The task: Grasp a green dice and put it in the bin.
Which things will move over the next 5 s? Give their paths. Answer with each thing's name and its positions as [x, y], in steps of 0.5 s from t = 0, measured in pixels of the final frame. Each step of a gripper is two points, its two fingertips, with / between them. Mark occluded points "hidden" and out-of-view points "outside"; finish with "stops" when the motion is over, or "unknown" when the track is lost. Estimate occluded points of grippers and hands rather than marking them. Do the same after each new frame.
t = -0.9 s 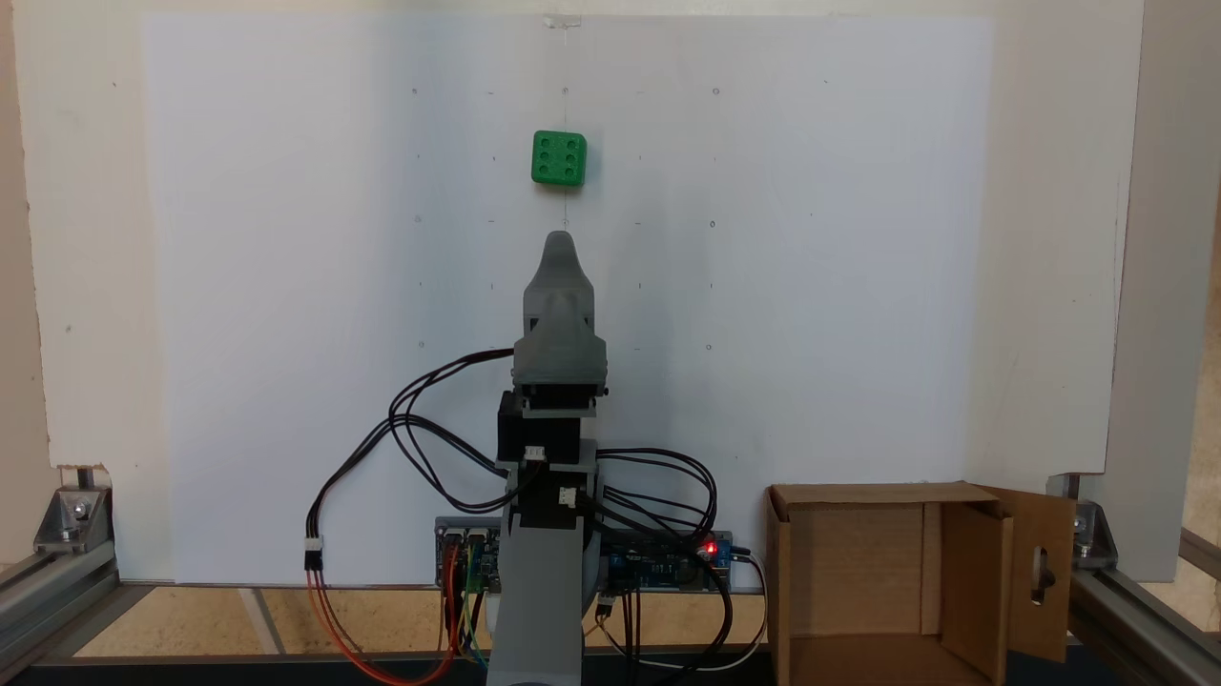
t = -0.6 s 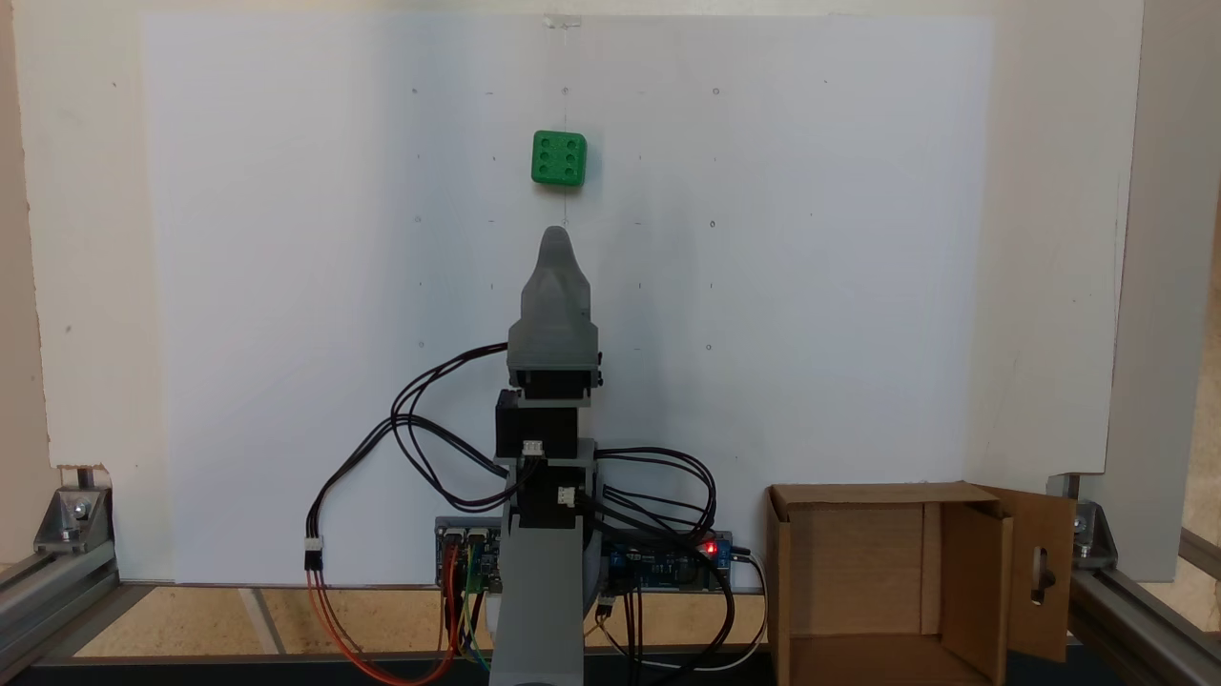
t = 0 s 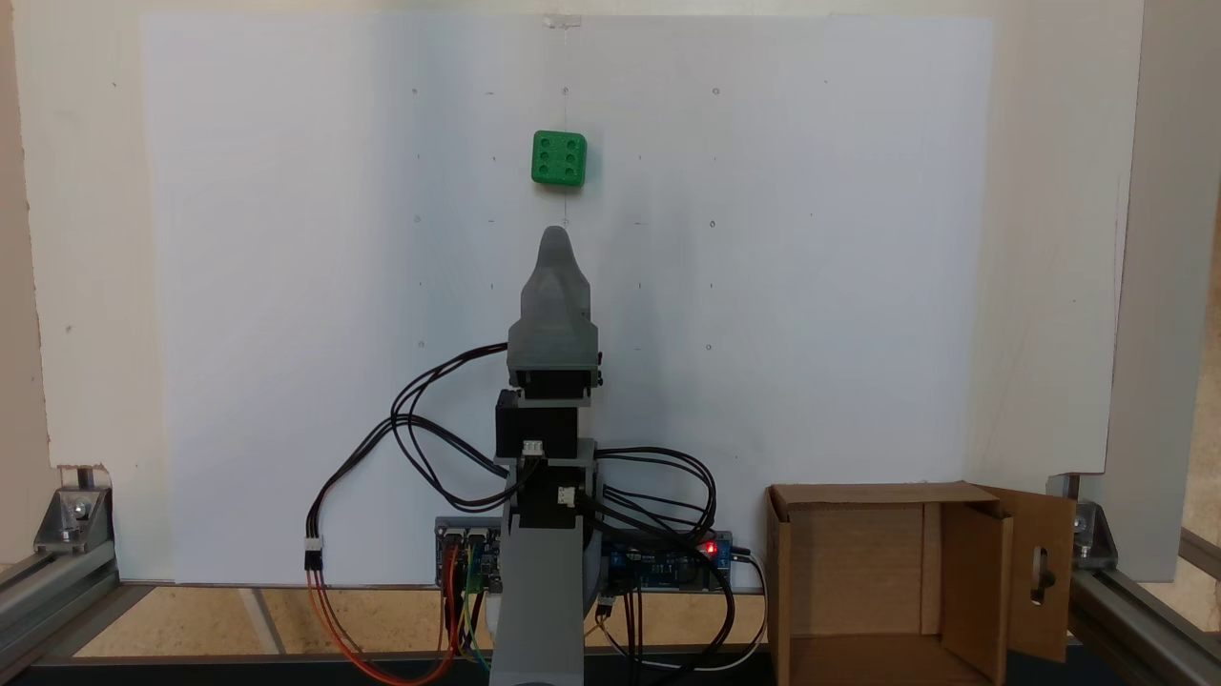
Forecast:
gripper: [548, 285]/[552, 258] [539, 285]/[551, 259] [544, 271]/[555, 253] [548, 171]/[556, 205] [511, 178]/[510, 244] [549, 186]/[539, 268] [567, 120]/[552, 200] [571, 103]/[555, 181] [572, 106]/[556, 182] [574, 106]/[558, 179] [572, 119]/[559, 176]

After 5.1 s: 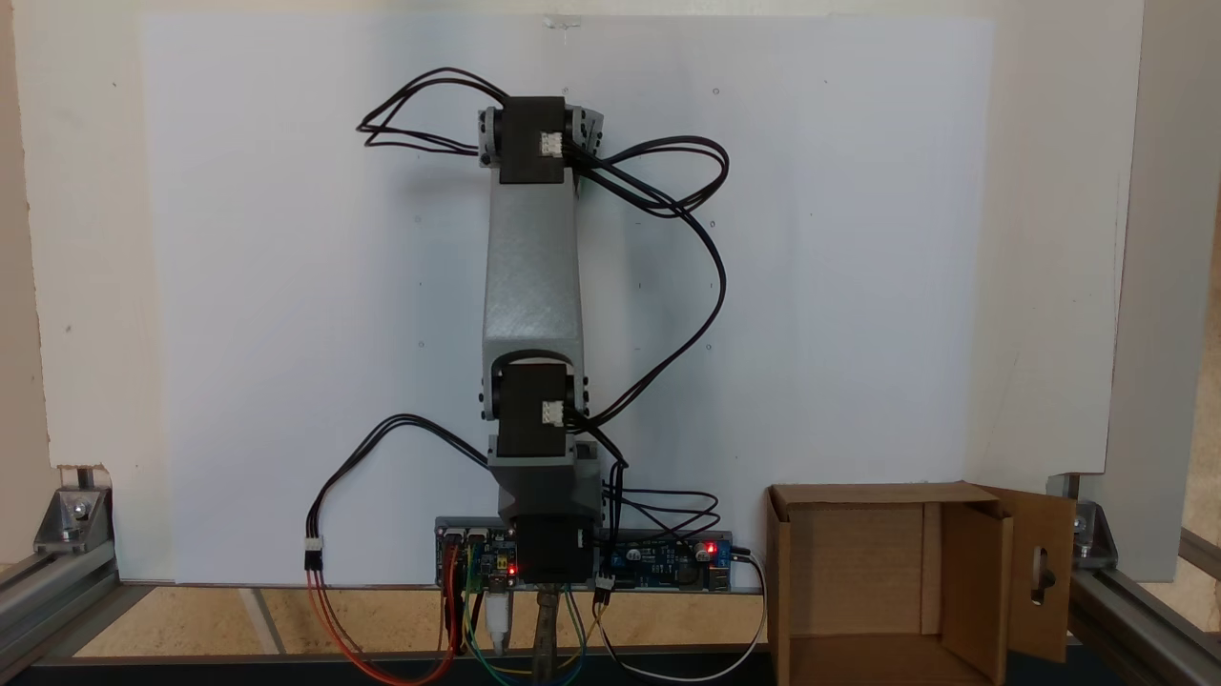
green dice: hidden hidden hidden [849, 440] [879, 567] [887, 612] [880, 603] [873, 594] stops
gripper: [569, 130]/[560, 172] [568, 138]/[560, 175] [614, 174]/[597, 215] [918, 438]/[871, 449] [944, 641]/[901, 633] [1016, 614]/[925, 605] [1061, 370]/[952, 384] [541, 156]/[545, 218] [570, 201]/[569, 247] [568, 220]/[569, 240] [558, 284]/[563, 259]

